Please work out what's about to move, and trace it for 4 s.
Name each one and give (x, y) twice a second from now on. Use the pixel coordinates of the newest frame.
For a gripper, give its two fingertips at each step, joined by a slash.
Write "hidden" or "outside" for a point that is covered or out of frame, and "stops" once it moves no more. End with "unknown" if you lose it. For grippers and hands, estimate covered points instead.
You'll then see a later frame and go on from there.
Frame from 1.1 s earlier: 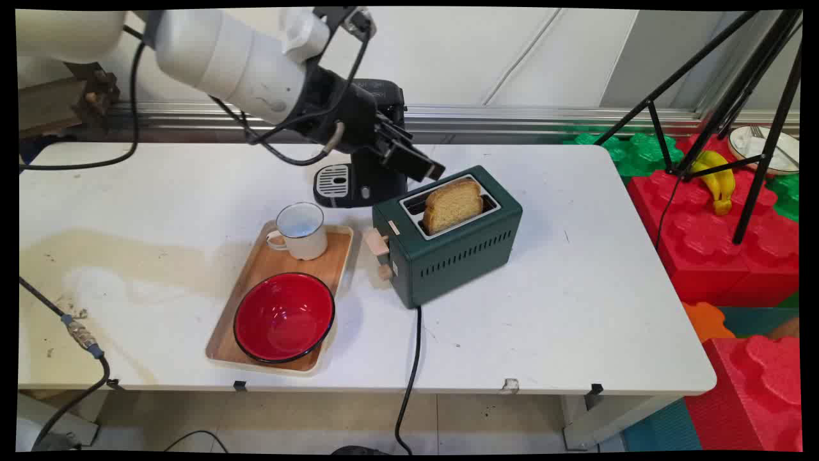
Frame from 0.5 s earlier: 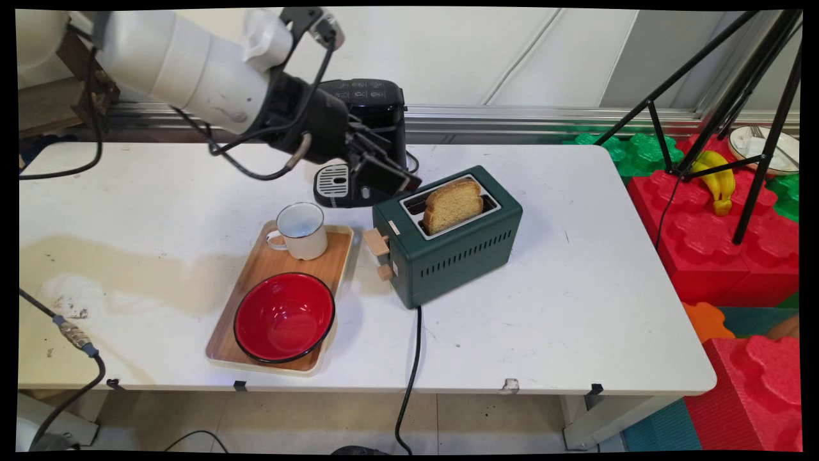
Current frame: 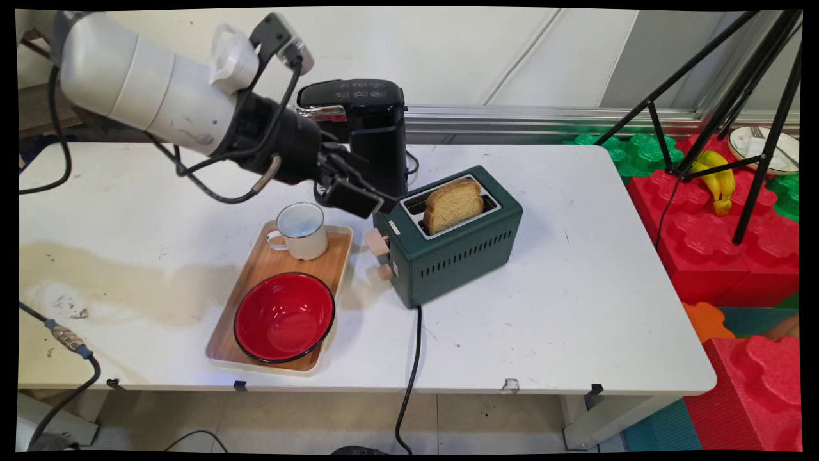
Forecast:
beige toaster lever: (375, 241) (375, 241) (375, 241) (375, 241) (375, 241) (376, 243) (378, 249) (380, 260) (381, 265)
black robot gripper: (376, 210)/(395, 205) (364, 223)/(381, 221) (358, 226)/(373, 225) (361, 225)/(370, 223) (367, 227)/(372, 224) (375, 234)/(380, 230) (383, 245)/(386, 240) (382, 256)/(386, 251) (381, 262)/(385, 257)

